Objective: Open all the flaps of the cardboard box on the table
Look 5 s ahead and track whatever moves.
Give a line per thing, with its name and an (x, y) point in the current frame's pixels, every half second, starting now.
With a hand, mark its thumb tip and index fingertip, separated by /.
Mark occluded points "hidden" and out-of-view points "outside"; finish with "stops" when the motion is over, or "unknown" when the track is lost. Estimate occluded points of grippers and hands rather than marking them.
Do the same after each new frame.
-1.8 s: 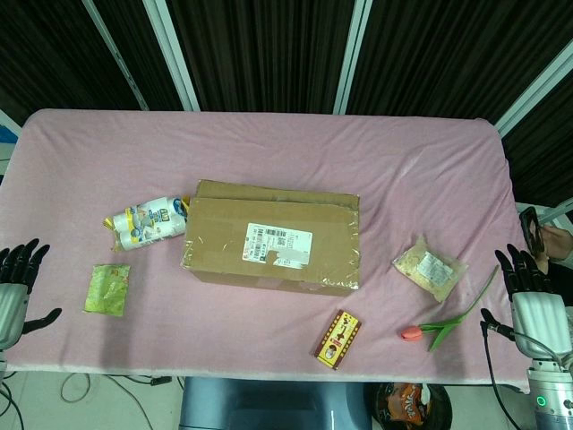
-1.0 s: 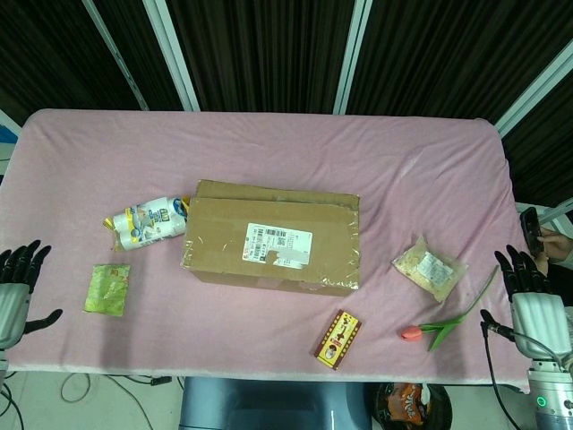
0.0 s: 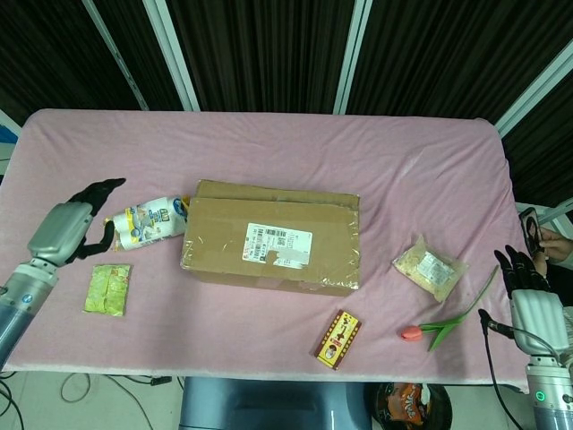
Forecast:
brown cardboard box: (272, 238) (272, 238) (272, 238) (272, 238) (273, 238) (273, 238) (274, 239) (272, 249) (271, 258) stops
left robot hand: (110, 222)/(124, 180) (162, 184)/(184, 153) (183, 188)/(206, 166) (199, 194)/(221, 178) (200, 196)/(223, 183) (192, 199)/(218, 184) (186, 214)/(217, 200) (175, 238)/(211, 225) (162, 266)/(197, 256) (141, 297)/(150, 218) (67, 291)/(42, 227)
right robot hand: (480, 310)/(495, 251) (481, 311)/(498, 252) (481, 311)/(499, 252) (480, 312)/(500, 252) (480, 311)/(500, 252) (479, 311)/(500, 252) (480, 311)/(500, 252) (482, 311)/(502, 252) (483, 312)/(503, 253) (483, 311)/(506, 252) (467, 304)/(492, 239)

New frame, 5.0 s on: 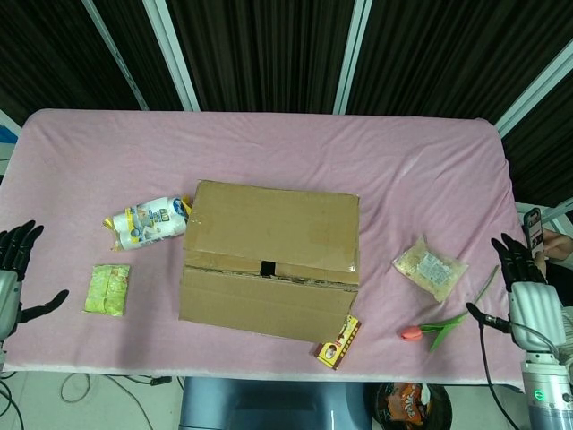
brown cardboard box: (271, 258) (271, 258) (271, 258) (271, 258) (271, 258) (272, 257) (272, 257) (272, 253) (273, 238) (273, 241) (272, 256)
left robot hand: (67, 291)/(42, 227) (65, 289)/(39, 225) (63, 287)/(36, 224) (62, 286)/(35, 222) (61, 285)/(33, 221) (60, 284)/(32, 220) (61, 284)/(32, 220) (61, 285)/(33, 220) stops
right robot hand: (467, 304)/(492, 239) (421, 289)/(434, 221) (377, 276)/(380, 207) (350, 276)/(349, 210) (340, 276)/(339, 212) (339, 268)/(338, 206) (345, 249)/(342, 186) (354, 206)/(360, 142) (355, 163)/(372, 99) (368, 165)/(387, 100) (404, 202)/(423, 136)

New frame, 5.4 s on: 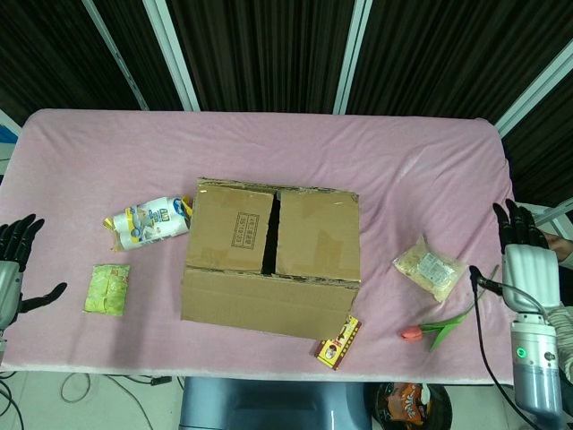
brown cardboard box: (272, 256) (272, 256) (272, 256) (272, 256) (272, 256) (269, 258) (263, 261) (259, 262) (258, 262) (257, 262) (254, 260)
left robot hand: (65, 284)/(43, 219) (92, 268)/(94, 211) (150, 237)/(179, 199) (220, 227)/(257, 205) (265, 234)/(295, 220) (269, 237)/(292, 230) (266, 236)/(280, 234) (265, 230)/(276, 228) (253, 221)/(270, 216) (234, 214)/(254, 205) (203, 209)/(223, 199)
right robot hand: (471, 266)/(494, 204) (478, 287)/(508, 229) (476, 284)/(505, 226) (479, 283)/(508, 225) (478, 284)/(507, 226) (479, 284)/(507, 226) (481, 284)/(509, 225) stops
human hand: (543, 247)/(535, 229) (543, 247)/(535, 229) (543, 247)/(535, 229) (543, 246)/(535, 228) (543, 245)/(535, 227) (543, 245)/(535, 227) (543, 245)/(535, 227) (543, 245)/(536, 227) (546, 251)/(539, 237) (548, 256)/(542, 245) outside

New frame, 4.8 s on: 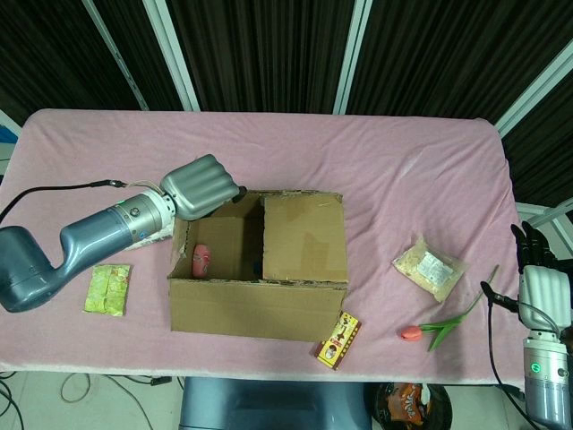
brown cardboard box: (257, 261) (250, 258) (243, 257) (244, 260) (248, 261) stops
left robot hand: (218, 209)/(237, 200) (180, 211)/(201, 198) (137, 216)/(159, 204) (99, 234)/(121, 209) (86, 259)/(96, 189) (59, 288)/(34, 224) (64, 292)/(38, 228) stops
right robot hand: (483, 282)/(512, 225) (483, 282)/(513, 225) (481, 283)/(510, 226) (480, 284)/(509, 226) (478, 283)/(506, 225) (476, 276)/(500, 218) (387, 239)/(379, 211) (291, 235)/(273, 225) (254, 245)/(235, 236) (257, 248)/(241, 240) (267, 247)/(252, 234)

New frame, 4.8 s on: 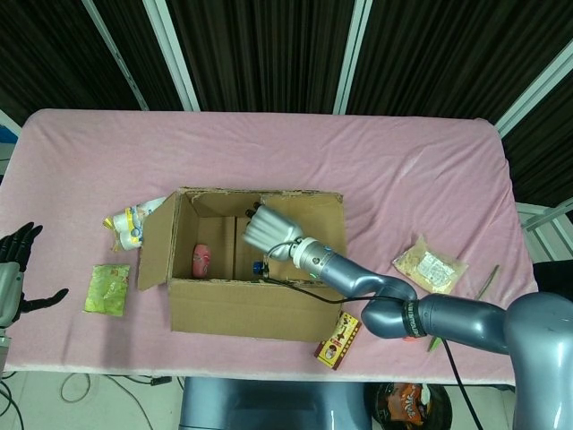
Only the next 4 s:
brown cardboard box: (248, 261) (251, 260) (251, 260) (251, 259) (251, 259) (251, 259) (255, 258) (270, 257) (265, 258)
right robot hand: (264, 247)/(249, 236) (271, 246)/(256, 231) (273, 243)/(259, 222) (283, 235)/(268, 216) (300, 230)/(284, 209) (317, 226)/(298, 204) (346, 224)/(326, 199) (394, 219)/(376, 195) (437, 249)/(423, 181)

